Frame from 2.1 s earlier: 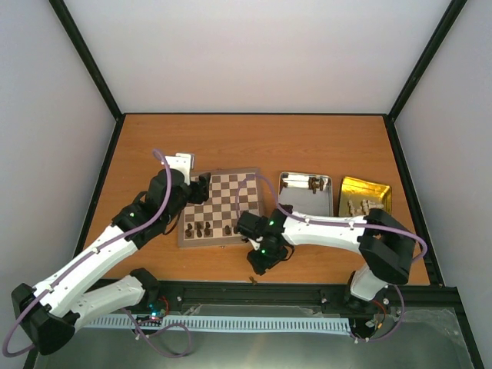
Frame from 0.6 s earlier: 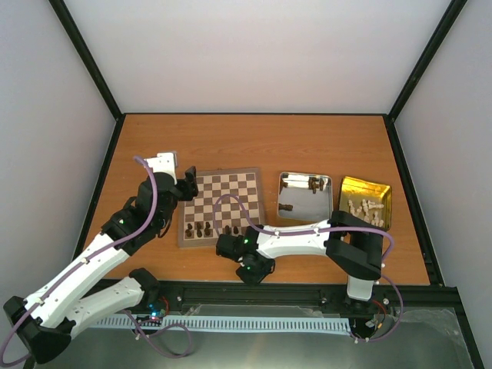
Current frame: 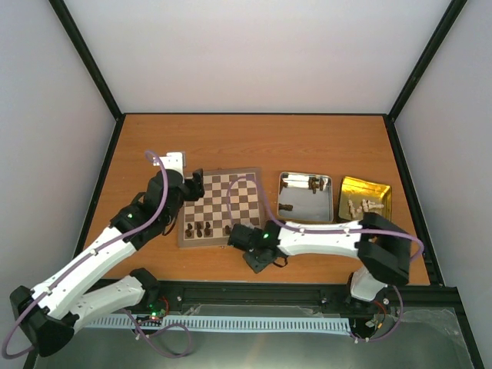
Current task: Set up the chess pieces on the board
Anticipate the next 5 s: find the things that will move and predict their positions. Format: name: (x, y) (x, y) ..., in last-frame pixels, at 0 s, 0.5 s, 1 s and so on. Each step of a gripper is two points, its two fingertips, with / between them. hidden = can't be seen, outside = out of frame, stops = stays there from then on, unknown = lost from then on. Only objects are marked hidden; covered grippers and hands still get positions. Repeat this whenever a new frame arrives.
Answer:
dark chess pawn: hidden (257, 201) (253, 200) (247, 199) (243, 198) hidden hidden hidden hidden hidden (218, 222)
robot's left gripper: (178, 171)/(202, 171) (223, 178)/(242, 182) (238, 186)/(250, 187) (244, 192)/(250, 192) (246, 197)/(249, 197) (232, 191)/(234, 192) (217, 210)/(220, 210) (216, 220)/(219, 220) (217, 219)/(221, 220) (216, 214)/(224, 215) (207, 186)/(221, 188)
robot's right gripper: (258, 258)/(261, 256) (262, 209)/(266, 207) (254, 200)/(257, 197) (246, 199)/(249, 196) (244, 201)/(247, 197) (240, 209)/(255, 195) (248, 211)/(265, 200) (249, 211)/(267, 201) (249, 211)/(267, 200) (253, 207)/(272, 199) (296, 189)/(311, 193)

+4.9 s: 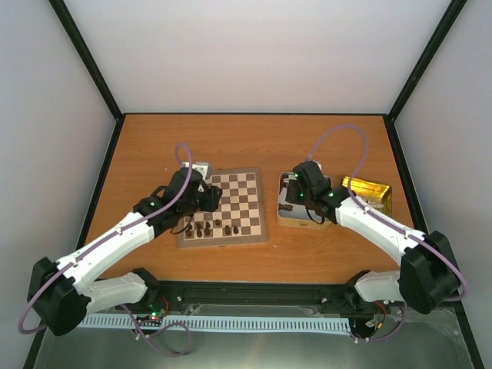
dark chess pawn: hidden hidden hidden hidden hidden (262, 192) (252, 210) (253, 220) (255, 231) (255, 235) (255, 235)
robot's left gripper: (209, 191)/(222, 192) (206, 186)/(221, 187) (206, 187)/(221, 189) (206, 187)/(221, 189) (209, 186)/(224, 187) (225, 185)/(238, 185) (211, 188)/(227, 186) (204, 191)/(222, 190) (201, 191)/(220, 191) (201, 191)/(219, 191) (187, 186)/(208, 183)
robot's right gripper: (289, 188)/(304, 191) (305, 190)/(316, 193) (309, 190)/(317, 191) (311, 188)/(313, 188) (295, 183)/(297, 184) (261, 188)/(263, 187) (255, 221)/(257, 222) (254, 233)/(256, 235) (252, 234)/(257, 237) (253, 224)/(262, 230) (248, 232)/(260, 229)

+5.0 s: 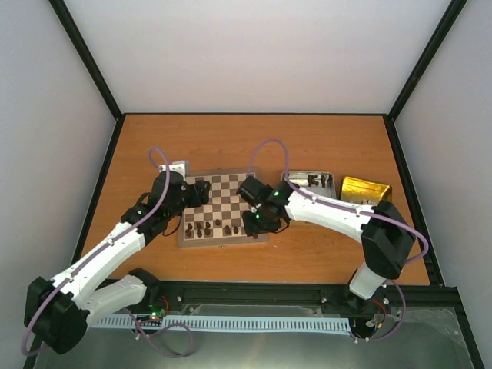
dark chess pawn: (255, 235) hidden hidden hidden hidden (254, 221) stops
robot's right gripper: (247, 231)/(260, 229) (252, 234)/(261, 231) (251, 229)/(254, 228) (253, 221)/(255, 220) (246, 211)/(259, 209) (297, 187)/(307, 189) (284, 183)/(292, 184) (287, 183)/(295, 184) (283, 181)/(292, 183) (280, 182)/(286, 184) (290, 186)/(297, 187)

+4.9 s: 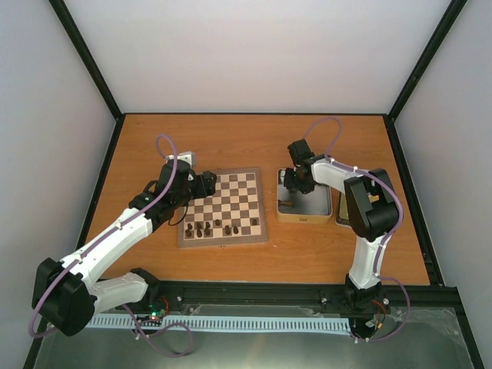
dark chess knight: hidden hidden (279, 184) (251, 185) (242, 187) (245, 203) (246, 215) (246, 219) stops
robot's left gripper: (194, 180)/(215, 177) (197, 180)/(218, 177) (216, 181)/(233, 182) (224, 185)/(238, 182) (218, 182)/(232, 178) (201, 183)/(220, 180) (199, 186)/(219, 184) (199, 187)/(218, 185) (198, 188)/(218, 185) (183, 186)/(204, 181) (181, 189)/(202, 183)
robot's right gripper: (290, 186)/(297, 187) (290, 191)/(293, 192) (279, 182)/(282, 184) (249, 186)/(251, 185) (238, 181)/(241, 181) (243, 207)/(246, 208) (244, 214)/(248, 216) (244, 213)/(251, 217) (247, 199)/(256, 202) (240, 210)/(252, 208) (243, 216)/(251, 214)

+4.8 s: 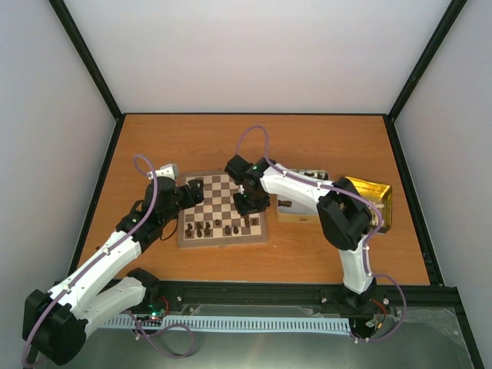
dark chess knight: (247, 221) (248, 221) (248, 222) (249, 223) (241, 205) (226, 167) (218, 155) (218, 157) (217, 159) hidden hidden
robot's left gripper: (181, 188)/(202, 182) (181, 189)/(202, 183) (181, 191)/(202, 184) (181, 191)/(202, 185) (182, 192)/(203, 186) (197, 174)/(211, 172) (213, 168)/(214, 165) (214, 161)/(214, 160) (216, 161)/(216, 161) (218, 167)/(219, 166) (232, 206)/(234, 206)
robot's right gripper: (242, 215)/(251, 212) (242, 218)/(249, 216) (241, 218)/(248, 217) (244, 219)/(249, 218) (239, 207)/(243, 207) (230, 148)/(232, 149) (219, 141)/(220, 143) (218, 149)/(217, 151) (217, 150)/(217, 152) (229, 157)/(235, 165) (271, 173)/(285, 180)

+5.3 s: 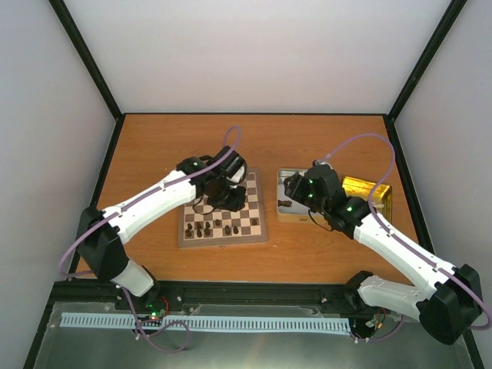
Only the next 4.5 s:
robot's left gripper: (239, 208)/(242, 208) (243, 222)/(245, 223) (246, 225)/(249, 226) (246, 228)/(248, 229) (245, 229)/(247, 230) (243, 230)/(245, 232) (242, 231)/(246, 233) (245, 226)/(254, 231) (231, 189)/(244, 193) (220, 190)/(234, 191)
robot's right gripper: (286, 180)/(301, 188) (295, 188)/(310, 196) (295, 190)/(309, 198) (293, 192)/(307, 199) (293, 192)/(307, 199) (293, 192)/(307, 199) (293, 192)/(307, 199) (294, 193)/(308, 201) (298, 183)/(311, 188) (293, 181)/(302, 183)

